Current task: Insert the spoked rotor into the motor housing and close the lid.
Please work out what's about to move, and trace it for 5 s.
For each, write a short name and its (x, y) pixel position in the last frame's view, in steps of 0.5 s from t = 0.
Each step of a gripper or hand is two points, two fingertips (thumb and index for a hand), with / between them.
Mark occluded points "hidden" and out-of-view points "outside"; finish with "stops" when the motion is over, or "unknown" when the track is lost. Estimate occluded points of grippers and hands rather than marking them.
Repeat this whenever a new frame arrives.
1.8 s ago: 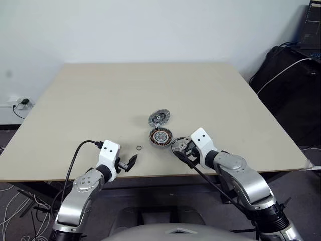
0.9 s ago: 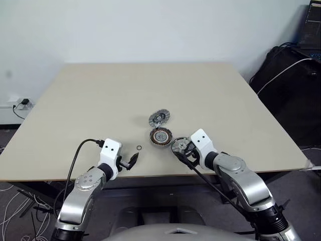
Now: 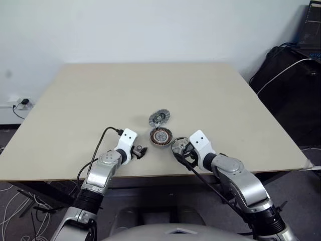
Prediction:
left gripper: (147, 147)/(133, 144) (152, 142)/(143, 139) (157, 136)/(152, 134) (162, 133)/(160, 131) (164, 134)/(161, 132) (168, 131)/(158, 128) (149, 143)/(142, 142) (139, 152)/(134, 152) stops
right gripper: (173, 153)/(186, 145) (172, 152)/(185, 144) (171, 152)/(184, 144) (171, 151)/(184, 144) (171, 151)/(184, 144) (171, 150)/(184, 144) (160, 141)/(168, 136) (154, 135)/(158, 133) stops

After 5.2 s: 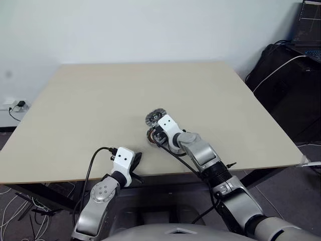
spoked rotor: (179, 146) (179, 146) (179, 146) (179, 146) (179, 146) (179, 146) (179, 146) (179, 146) (180, 147) (179, 133) (167, 128)
right gripper: (155, 137)/(160, 135) (155, 135)/(159, 133) (154, 136)/(159, 134) (159, 132)/(162, 129) (171, 129)/(175, 126) (189, 142)/(191, 141) (185, 144)/(188, 143) (183, 146)/(186, 150) (184, 148)/(187, 153) (183, 136)/(187, 141) (171, 130)/(175, 136)

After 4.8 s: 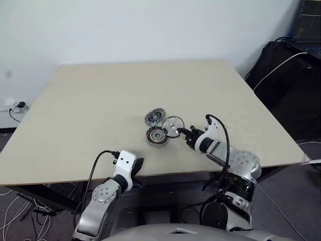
spoked rotor: (173, 127) (159, 131) (158, 132) (157, 133) stops
right gripper: (177, 129)/(181, 135) (163, 132)/(166, 137) (162, 132)/(165, 138) (161, 132)/(163, 138) (159, 131)/(162, 137) (165, 126)/(167, 130) (168, 126)/(170, 128) (160, 129)/(164, 127) (158, 130)/(162, 128) (156, 140)/(162, 130) (157, 146)/(161, 131)

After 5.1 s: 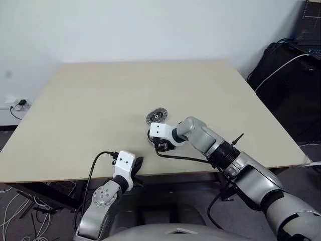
spoked rotor: (159, 135) (158, 135) (160, 137) (165, 143) (166, 146) (163, 144) (162, 143) (162, 143) (163, 143) (165, 141) (167, 141)
round motor housing with copper coils: (159, 137) (158, 137) (160, 139) (164, 145) (166, 148) (163, 146) (162, 145) (162, 144) (163, 144) (165, 143) (166, 143)
round grey motor lid: (157, 116) (156, 118) (160, 120) (174, 126) (181, 130) (177, 129) (174, 128) (174, 128) (176, 128) (180, 129) (184, 133)
right gripper: (157, 147)/(160, 131) (159, 145)/(161, 129) (160, 146)/(164, 131) (162, 151)/(171, 137) (159, 152)/(173, 141) (152, 147)/(170, 141) (154, 147)/(168, 138) (165, 151)/(170, 137) (168, 153)/(171, 137) (171, 153)/(172, 136) (172, 152)/(173, 135)

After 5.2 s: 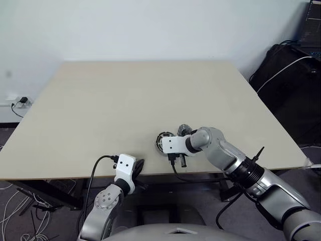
round grey motor lid: (185, 134) (182, 134) (181, 134) (179, 131) (173, 125) (168, 119) (168, 119) (170, 120) (171, 121) (174, 124) (179, 131)
right gripper: (172, 153)/(173, 136) (163, 154)/(165, 139) (163, 114)/(171, 104) (165, 85)/(177, 80) (165, 86)/(177, 80) (163, 94)/(175, 87) (155, 132)/(164, 123) (166, 154)/(168, 135) (167, 151)/(168, 133) (168, 150)/(169, 131) (169, 157)/(171, 139)
human hand: outside outside outside (271, 189)/(261, 173) (228, 161)/(220, 147) (194, 138)/(188, 127) outside outside outside outside outside

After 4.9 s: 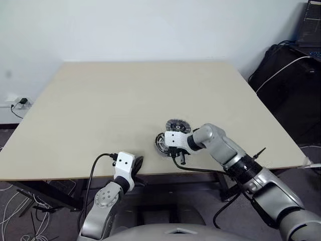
spoked rotor: (167, 143) (163, 142) (160, 137) (159, 136) (158, 137) (158, 138) (158, 138) (157, 138) (157, 138) hidden hidden
round motor housing with copper coils: (166, 145) (162, 144) (160, 138) (159, 138) stops
round grey motor lid: (179, 128) (178, 129) (176, 127) (176, 128) (174, 129) (173, 130) (172, 130) (168, 130) (160, 133) (156, 137) (156, 137)
right gripper: (170, 154)/(172, 135) (162, 152)/(169, 136) (154, 145)/(167, 132) (147, 137)/(159, 127) (140, 126)/(148, 121) (147, 104)/(151, 104) (176, 119)/(180, 113) (169, 136)/(174, 131) (159, 136)/(164, 131) (151, 138)/(157, 132) (149, 138)/(156, 127)

